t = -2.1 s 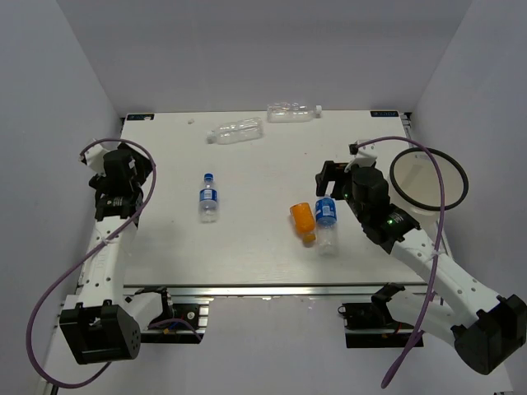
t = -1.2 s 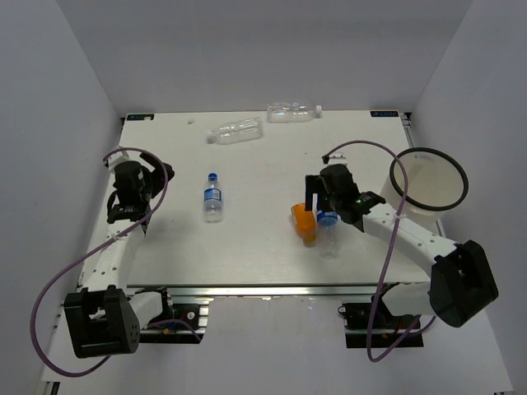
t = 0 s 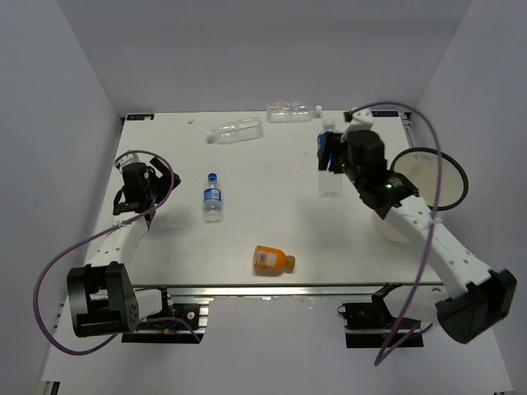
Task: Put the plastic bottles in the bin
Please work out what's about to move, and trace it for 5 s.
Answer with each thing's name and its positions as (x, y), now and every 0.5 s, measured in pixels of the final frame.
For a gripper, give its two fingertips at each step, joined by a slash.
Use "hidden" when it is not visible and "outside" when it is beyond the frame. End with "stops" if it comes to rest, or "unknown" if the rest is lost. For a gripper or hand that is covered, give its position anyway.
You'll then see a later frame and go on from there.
blue-label bottle with white cap: (330, 158) (456, 132) (439, 168) (419, 202) (422, 202) (422, 202) (422, 202) (422, 202) (422, 201) stops
orange bottle: (273, 259) (278, 289) (281, 288) (282, 286) (282, 287) (278, 274) (313, 226) (411, 159) hidden hidden hidden
robot's left gripper: (158, 192)/(177, 176) (159, 192)/(177, 176) (159, 193)/(178, 177) (158, 194)/(177, 178) (158, 195)/(177, 180) (158, 196)/(177, 180) (168, 190)/(187, 175) (186, 190)/(205, 180) (191, 198)/(213, 190) (200, 205)/(221, 200) (216, 201)/(230, 200)
robot's right gripper: (320, 152)/(341, 151) (441, 126)/(466, 138) (407, 130)/(442, 140) (274, 229)/(286, 205) (279, 293)/(283, 268) (265, 294)/(267, 276) (277, 189)/(294, 177) (406, 144)/(429, 157) (426, 150)/(454, 171) (354, 132)/(383, 133) (299, 165)/(321, 160)

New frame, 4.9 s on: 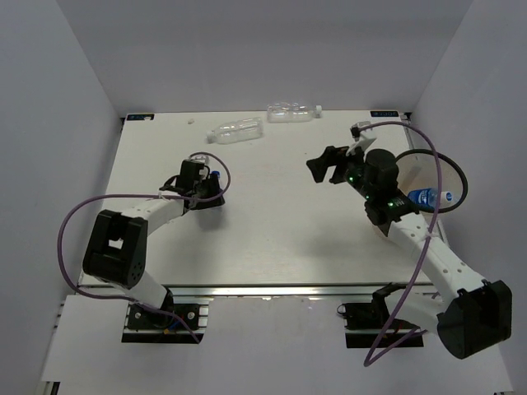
blue-label bottle with blue cap: (212, 195) (250, 200) (274, 205) (329, 146) hidden hidden hidden hidden hidden hidden hidden
clear unlabeled bottle: (236, 132) (236, 132) (236, 132) (236, 132) (236, 132) (236, 132) (236, 132) (235, 130) (233, 125) (235, 135) (262, 166)
robot's left gripper: (210, 203)/(224, 201) (254, 202)/(265, 210) (265, 205)/(278, 220) (242, 188)/(265, 197) (222, 185)/(248, 184) (212, 178)/(235, 168) (226, 142)/(240, 124) (229, 141)/(238, 121) (228, 132)/(231, 118) (229, 128)/(231, 122) (267, 155)/(271, 156)
robot's right gripper: (307, 162)/(329, 157) (277, 183)/(290, 175) (263, 192)/(272, 188) (315, 135)/(335, 135) (424, 132)/(448, 144) (404, 128)/(439, 140) (343, 122)/(375, 116) (345, 117)/(378, 111) (352, 120)/(385, 115) (344, 123)/(376, 116) (295, 170)/(311, 155)

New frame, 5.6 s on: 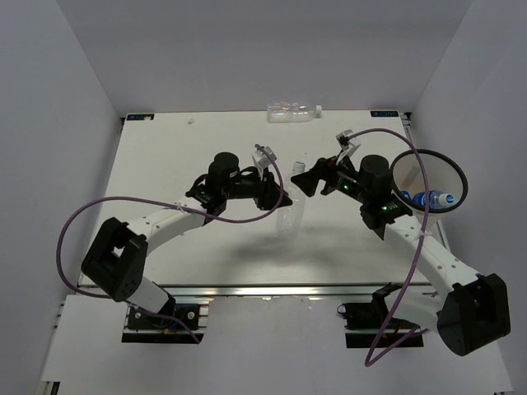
clear unlabeled bottle: (291, 201) (333, 187) (380, 170) (427, 153) (420, 159) (412, 166) hidden hidden (420, 167) (420, 173) (422, 174)
robot's left gripper: (290, 197)/(293, 202) (290, 198)/(297, 208) (265, 170)/(283, 180) (240, 167)/(258, 167) stops
robot's right gripper: (291, 177)/(308, 170) (283, 184)/(292, 180) (330, 125)/(346, 124) (445, 110)/(467, 118) (441, 119)/(477, 131) (399, 119)/(436, 120) (376, 143)/(403, 137) (404, 122)/(416, 122) (437, 120)/(449, 125) (426, 144)/(451, 162) (454, 114)/(485, 135)

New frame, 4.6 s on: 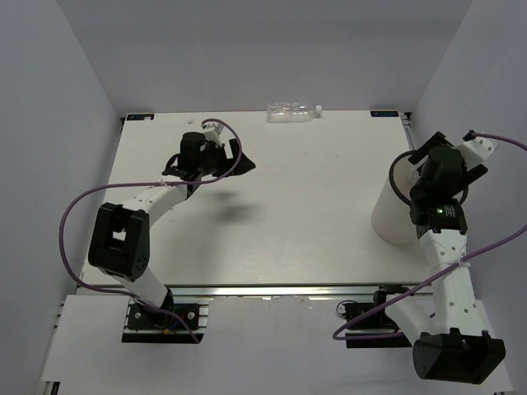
clear unlabeled bottle: (293, 113) (293, 113) (293, 113) (293, 113) (289, 112) (279, 112) (274, 114) (273, 114) (257, 115) (212, 127) (156, 134)
robot's left gripper: (237, 167)/(255, 165) (236, 168)/(254, 166) (225, 164)/(243, 161) (210, 158)/(229, 153) (212, 158)/(230, 154) (211, 156)/(230, 151) (213, 139)/(232, 136) (214, 141)/(232, 138) (209, 139)/(228, 135) (177, 135)/(194, 126) (164, 129)/(181, 117)
robot's right gripper: (430, 150)/(456, 170) (438, 93)/(473, 108) (295, 105)/(319, 99) (285, 104)/(305, 104) (299, 95)/(316, 99) (278, 120)/(294, 120) (261, 124)/(278, 116) (297, 100)/(314, 104) (272, 108)/(287, 113) (218, 144)/(229, 136) (224, 153)/(232, 138)

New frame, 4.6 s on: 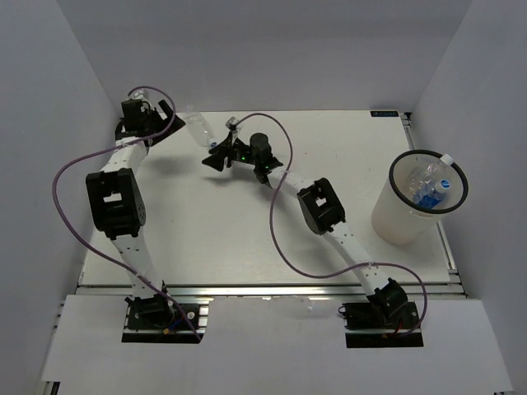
clear unlabeled bottle: (201, 131) (142, 135) (133, 135) (137, 134) (141, 133) (140, 132) (198, 137) (260, 176) (284, 195) (318, 164) (370, 151)
robot's left gripper: (167, 134)/(185, 123) (159, 131)/(177, 120) (148, 147)/(167, 137) (141, 144)/(156, 128) (139, 142)/(147, 122) (140, 139)/(144, 128) (176, 144)/(184, 138) (256, 182)/(262, 189) (278, 199)/(281, 207) (263, 172)/(279, 188) (242, 162)/(264, 169)
robot's right gripper: (203, 160)/(210, 150) (241, 142)/(250, 126) (251, 149)/(262, 134) (252, 151)/(262, 135) (257, 153)/(270, 138) (262, 157)/(276, 142) (270, 164)/(284, 150) (274, 180)/(288, 166) (274, 178)/(286, 167) (296, 160)/(308, 156) (431, 88)/(453, 97)

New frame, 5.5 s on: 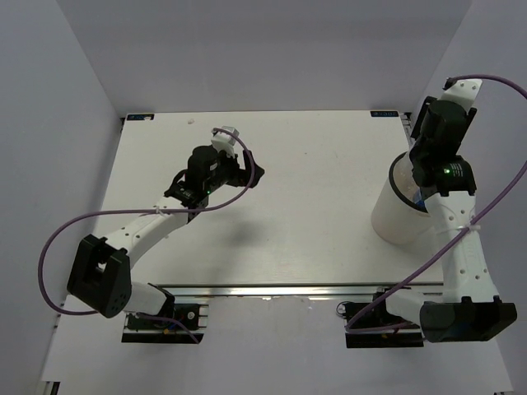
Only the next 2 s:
clear unlabeled bottle: (428, 152) (425, 158) (424, 163) (421, 166) (424, 162)
robot's left gripper: (241, 165)/(263, 170) (239, 166)/(262, 170) (238, 164)/(261, 167) (236, 161)/(259, 164) (223, 156)/(247, 156)
robot's right gripper: (432, 121)/(453, 127) (426, 134)/(444, 140) (428, 139)/(457, 153) (440, 133)/(472, 148) (390, 129)/(423, 134)

